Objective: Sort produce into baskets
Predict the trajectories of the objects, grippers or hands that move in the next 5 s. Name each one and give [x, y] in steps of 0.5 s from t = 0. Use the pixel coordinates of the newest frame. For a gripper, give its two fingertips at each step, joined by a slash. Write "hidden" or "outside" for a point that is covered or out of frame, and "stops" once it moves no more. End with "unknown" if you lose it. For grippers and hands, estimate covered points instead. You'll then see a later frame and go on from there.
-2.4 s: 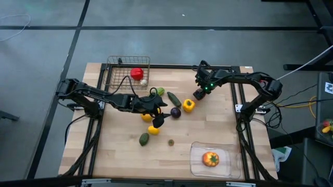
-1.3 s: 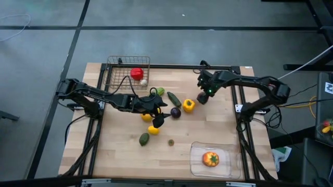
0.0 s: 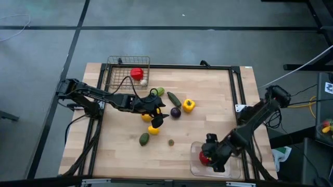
red tomato: [205, 158] [201, 157] [200, 156] stops
yellow lemon: [153, 130] [153, 130] [153, 130] [153, 130] [153, 130] [153, 130] [153, 130] [153, 130] hidden hidden [150, 94]
robot's left gripper: [166, 106]/[169, 116] [166, 106]/[169, 116] [166, 106]/[169, 116] [166, 106]/[169, 116] [166, 107]/[169, 116] [161, 125]/[161, 135] [157, 125]/[157, 135] [155, 125]/[154, 135] [154, 127]/[154, 134] [156, 120]/[156, 128] [141, 77]/[146, 84]
robot's right gripper: [206, 163]/[204, 150] [201, 163]/[198, 151] [201, 163]/[198, 150] [201, 163]/[198, 150] [201, 164]/[198, 149] [206, 168]/[201, 153] [207, 170]/[201, 155] [206, 170]/[201, 153] [194, 156]/[191, 139] [185, 140]/[185, 124] [185, 139]/[184, 123]

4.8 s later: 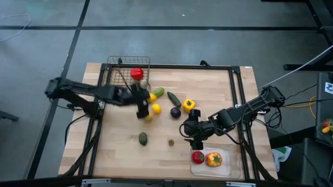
yellow lemon: [151, 97] [148, 88] [145, 80] [142, 71] [148, 88] [154, 104] [160, 121] [165, 127] [169, 130] stops
robot's left gripper: [149, 95]/[152, 103] [135, 67]/[141, 72] [138, 72]/[143, 76] [138, 74]/[144, 78] [147, 82]/[150, 87] [159, 103]/[160, 110] [162, 120]/[162, 126] [169, 129]/[168, 136] stops
robot's right gripper: [185, 139]/[184, 123] [184, 140]/[183, 123] [183, 140]/[183, 124] [183, 140]/[183, 124] [184, 140]/[182, 124] [181, 140]/[176, 124] [170, 136]/[166, 121] [171, 140]/[165, 124] [172, 142]/[165, 127] [169, 140]/[164, 129] [168, 139]/[165, 130]

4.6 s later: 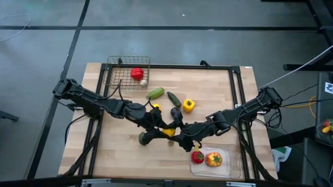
yellow lemon: [169, 131] [169, 131] [178, 138] [191, 146] [204, 154] hidden hidden hidden hidden hidden hidden
robot's left gripper: [170, 129]/[169, 137] [170, 129]/[169, 136] [171, 127]/[170, 136] [169, 121]/[169, 131] [168, 120]/[168, 129] [168, 120]/[168, 129] [168, 120]/[168, 129] [168, 121]/[167, 131] [170, 132]/[169, 142] [171, 136]/[170, 146] [172, 137]/[172, 146]
robot's right gripper: [168, 139]/[164, 130] [168, 139]/[165, 130] [170, 138]/[167, 130] [182, 143]/[178, 135] [203, 156]/[200, 148] [209, 155]/[206, 146] [208, 157]/[205, 147] [208, 157]/[205, 145] stops

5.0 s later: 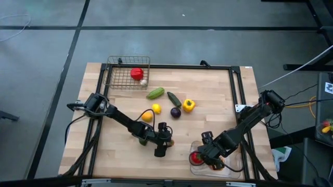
small strawberry: [171, 142] [171, 142] [173, 141] [178, 139] [182, 140] [182, 140] [183, 141] [183, 141] [183, 142] [186, 143] hidden
robot's left gripper: [172, 137]/[172, 146] [172, 138]/[171, 144] [172, 139]/[172, 144] [178, 136]/[179, 141] [183, 139]/[183, 144] [183, 139]/[183, 144] [183, 139]/[183, 144] [183, 140]/[182, 144] [183, 139]/[182, 144] [183, 136]/[183, 144] [180, 136]/[180, 145]
robot's right gripper: [208, 160]/[204, 148] [206, 160]/[202, 147] [200, 150]/[196, 138] [187, 146]/[183, 136] [183, 146]/[179, 136] [182, 146]/[179, 137] [181, 144]/[179, 139] [181, 145]/[179, 140] [182, 145]/[180, 140] [184, 145]/[182, 139] [199, 152]/[197, 146]

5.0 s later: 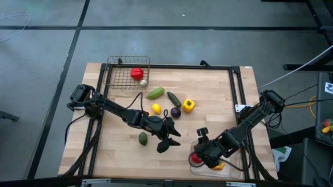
robot's left gripper: [180, 136]/[180, 145] [181, 136]/[180, 145] [181, 136]/[180, 145] [181, 136]/[180, 145] [180, 136]/[179, 145] [180, 121]/[179, 130] [166, 91]/[167, 99] [145, 94]/[144, 103] [140, 94]/[139, 103] [139, 97]/[138, 105] [135, 101]/[135, 109]
robot's right gripper: [199, 152]/[197, 146] [202, 151]/[200, 145] [201, 152]/[200, 146] [200, 151]/[198, 142] [203, 155]/[200, 142] [205, 146]/[203, 133] [200, 124]/[198, 111] [196, 108]/[196, 96] [190, 103]/[192, 91] [190, 103]/[191, 91] [187, 102]/[189, 90]

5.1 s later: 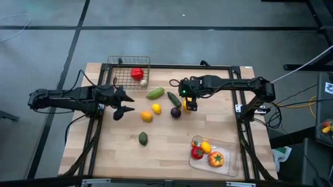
yellow bell pepper: [188, 105] [189, 105] [189, 105] [191, 104] [191, 104] [191, 104] [190, 104] [189, 105] [188, 105] [188, 105] [182, 100]
robot's right gripper: [187, 101]/[189, 89] [187, 102]/[188, 90] [186, 105]/[188, 93] [187, 107]/[187, 95] [193, 107]/[189, 95] [194, 109]/[189, 97] [193, 108]/[189, 96] [190, 108]/[186, 96] [190, 110]/[187, 98] [189, 109]/[187, 99] [186, 106]/[184, 96]

